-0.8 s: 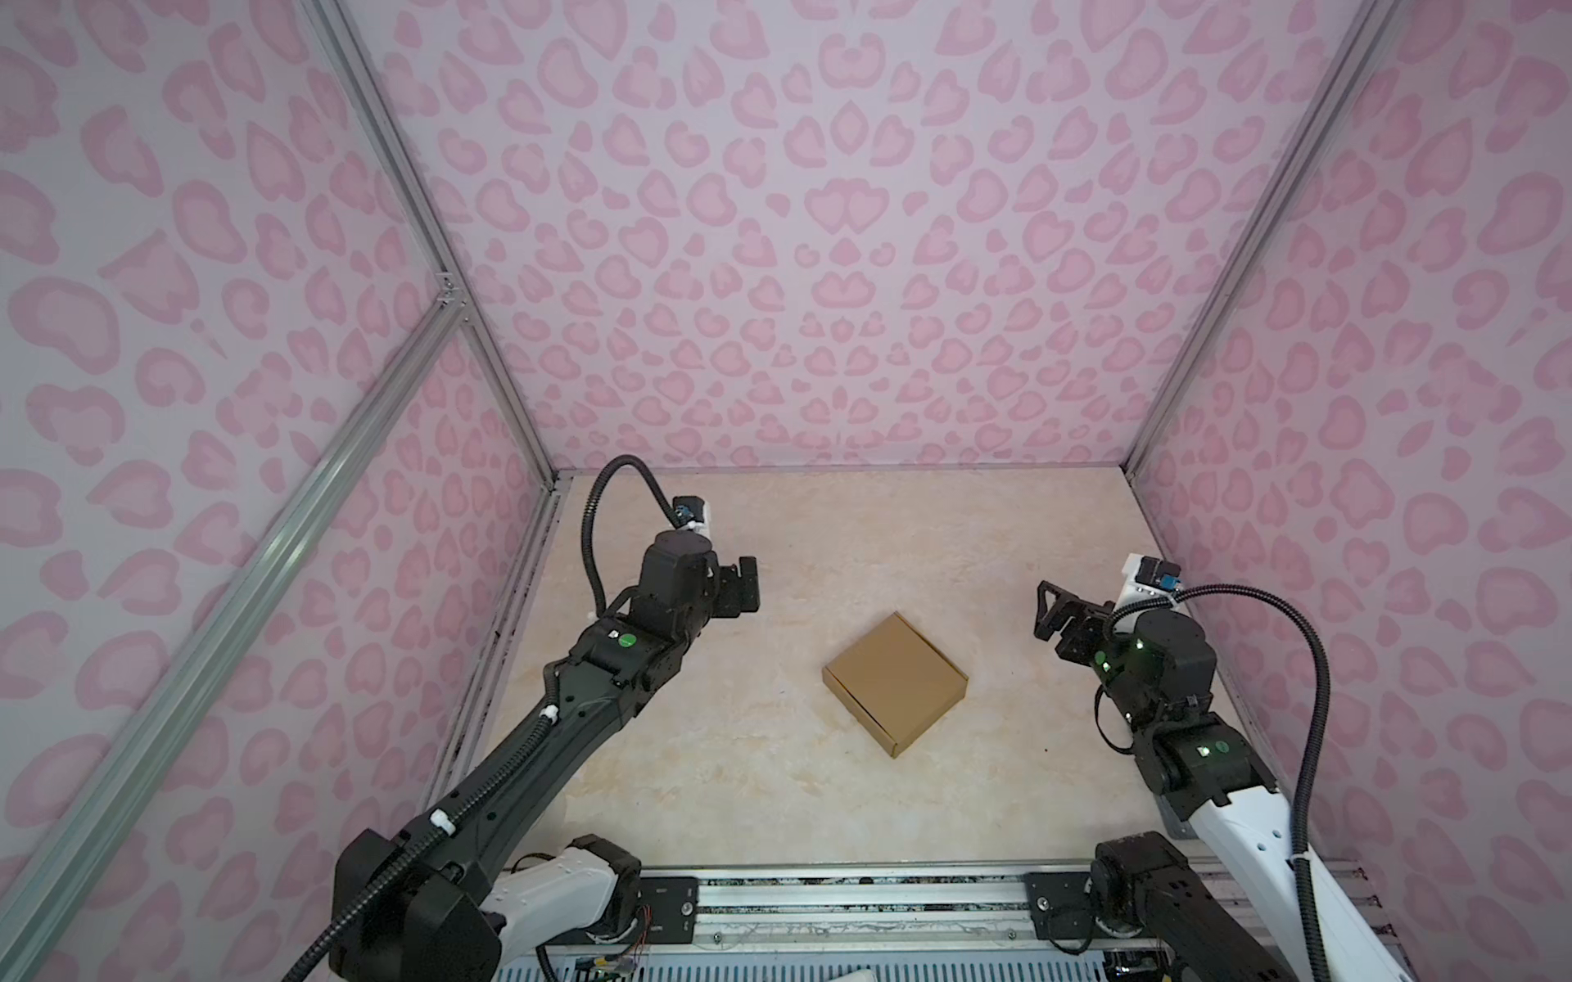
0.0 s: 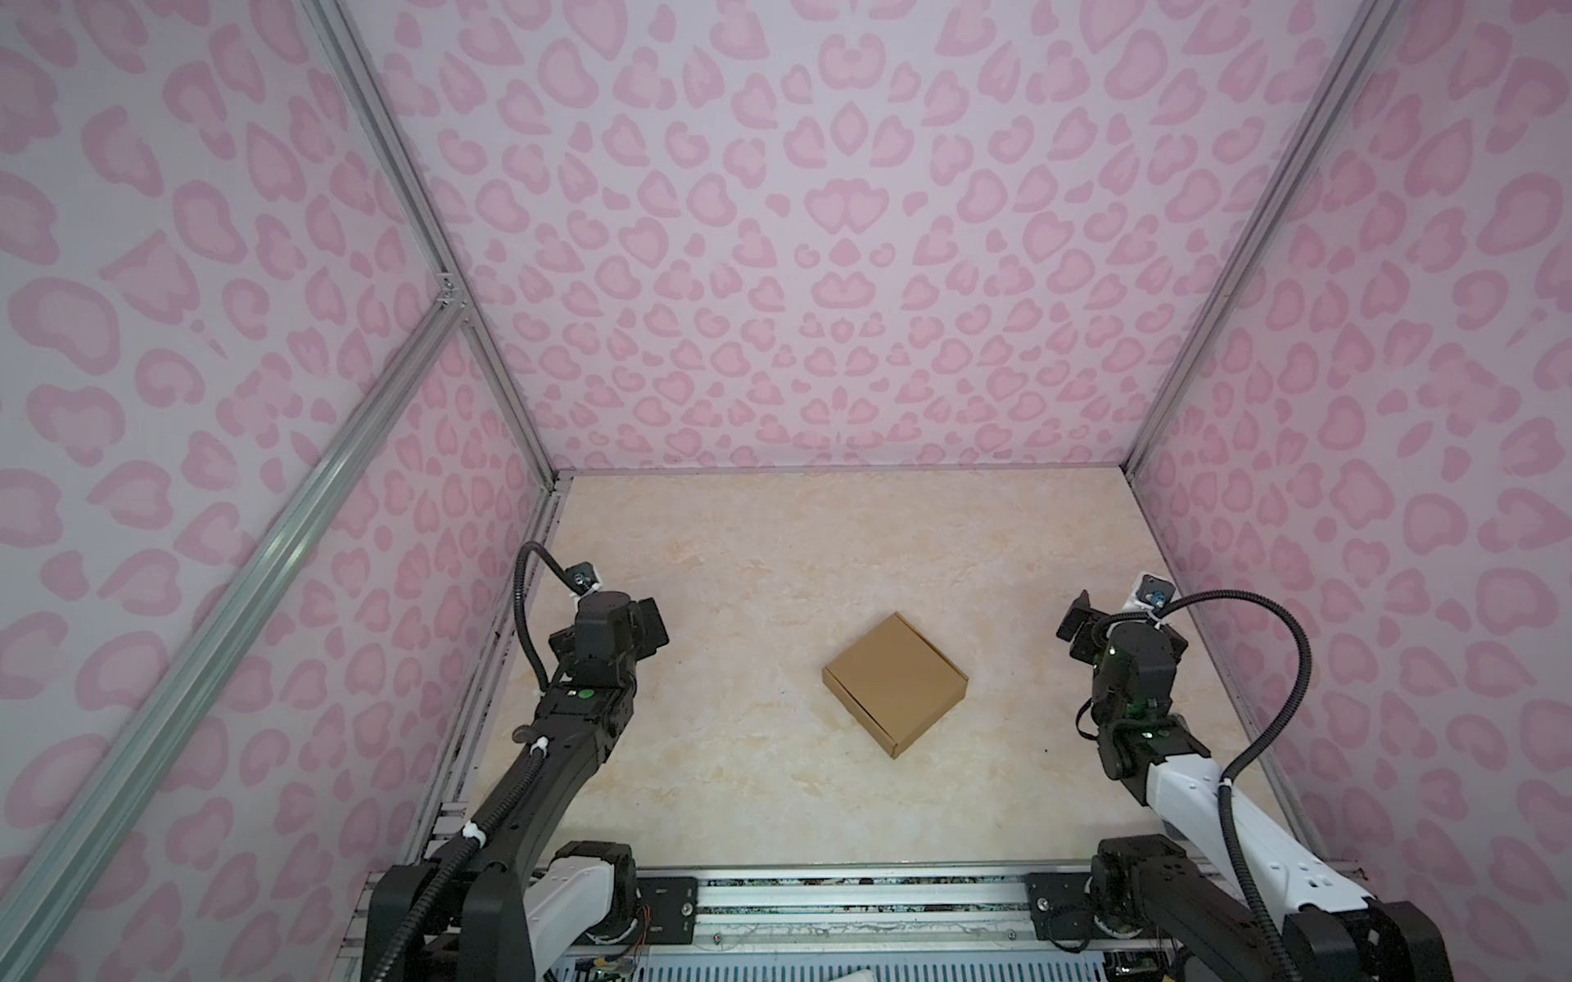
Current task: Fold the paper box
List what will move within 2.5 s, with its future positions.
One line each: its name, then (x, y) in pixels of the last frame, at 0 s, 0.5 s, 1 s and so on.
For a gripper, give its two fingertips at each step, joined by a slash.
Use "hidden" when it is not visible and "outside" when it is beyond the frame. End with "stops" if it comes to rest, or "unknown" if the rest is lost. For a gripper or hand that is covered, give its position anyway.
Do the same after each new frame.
robot's right gripper: (1085, 595)/(1153, 619) (1078, 595)/(1145, 613) (1065, 593)/(1129, 608) (1049, 598)/(1110, 609) stops

